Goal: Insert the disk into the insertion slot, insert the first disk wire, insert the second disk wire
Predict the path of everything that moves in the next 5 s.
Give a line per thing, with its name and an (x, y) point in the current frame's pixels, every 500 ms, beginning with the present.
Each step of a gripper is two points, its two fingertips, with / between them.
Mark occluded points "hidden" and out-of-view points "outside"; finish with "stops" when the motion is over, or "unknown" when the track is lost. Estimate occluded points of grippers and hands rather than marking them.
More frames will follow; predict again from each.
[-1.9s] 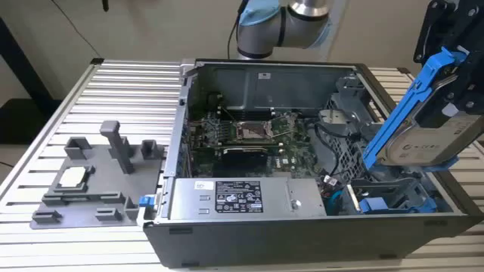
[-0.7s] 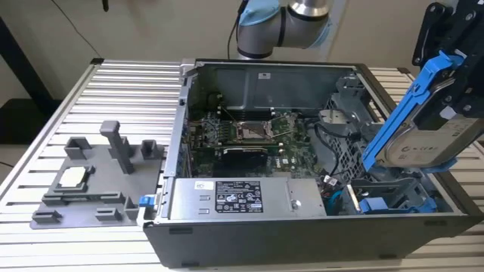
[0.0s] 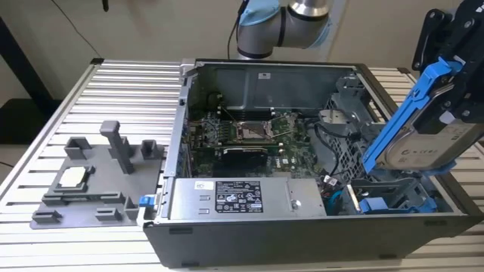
hard disk in blue caddy: (443, 120) (443, 123) (442, 126) (441, 129) (438, 133) (434, 138) (429, 143) (425, 147) (422, 150) (421, 152) (419, 154)
gripper: (413, 117)/(425, 131) (413, 120)/(425, 134) (412, 123)/(424, 137) (412, 125)/(423, 140) (409, 129)/(420, 144) (407, 134)/(417, 149) (404, 139)/(414, 153) (401, 143)/(411, 158) (399, 146)/(409, 161) stops

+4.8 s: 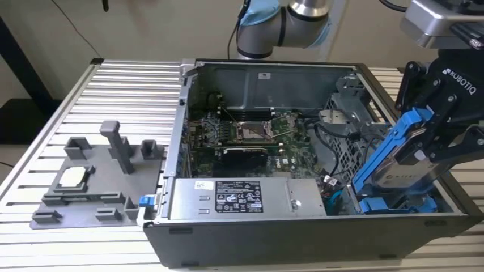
hard disk in blue caddy: (420, 153) (418, 156) (416, 159) (414, 162) (411, 166) (408, 170) (404, 175) (400, 179) (396, 184) (390, 191) (376, 206)
gripper: (396, 148)/(405, 162) (396, 150)/(405, 164) (395, 152)/(404, 166) (392, 156)/(401, 170) (389, 160)/(397, 174) (386, 164)/(394, 178) (384, 166)/(392, 180) (384, 164)/(393, 181) (386, 161)/(396, 180) (387, 159)/(398, 178) (390, 154)/(401, 173)

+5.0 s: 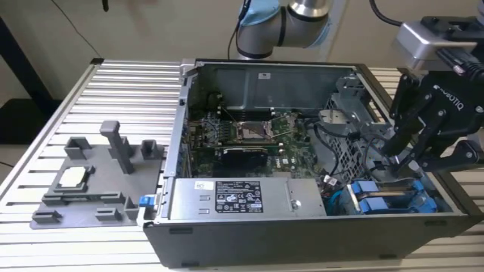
gripper: (390, 154)/(401, 173) (392, 152)/(403, 171) (398, 151)/(410, 170) (403, 151)/(415, 170) (409, 151)/(422, 170) (416, 150)/(430, 169) (421, 150)/(435, 169) (426, 150)/(441, 169) (430, 150)/(446, 169) (432, 149)/(447, 168) (428, 145)/(442, 164)

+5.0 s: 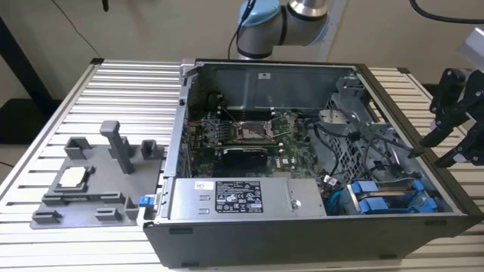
gripper: (428, 145)/(442, 164) (426, 143)/(439, 161) (425, 142)/(438, 161) (424, 142)/(436, 160) (421, 142)/(434, 159) (418, 141)/(430, 158) (415, 141)/(426, 158) (414, 142)/(425, 159) (415, 143)/(426, 159) (416, 146)/(424, 158) (417, 149)/(425, 160)

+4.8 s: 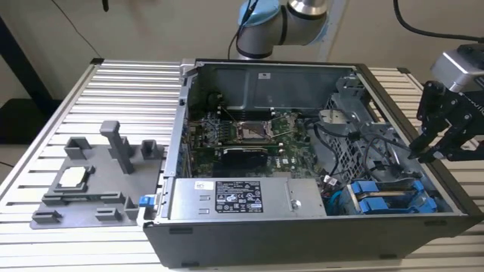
gripper: (416, 148)/(425, 159) (416, 149)/(425, 160) (414, 147)/(423, 158) (414, 147)/(422, 158) (416, 150)/(420, 155) (407, 152)/(410, 157) (408, 157)/(412, 162) (409, 163)/(413, 168) stops

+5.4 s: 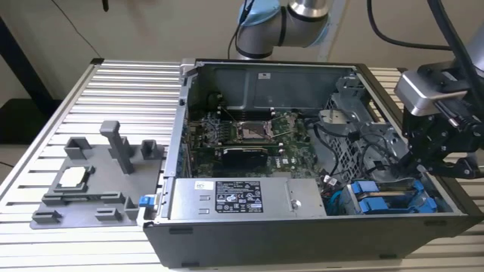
gripper: (407, 166)/(411, 171) (406, 168)/(409, 174) (405, 170)/(408, 176) (404, 171)/(408, 176) (404, 172)/(407, 177) (403, 174)/(407, 180) stops

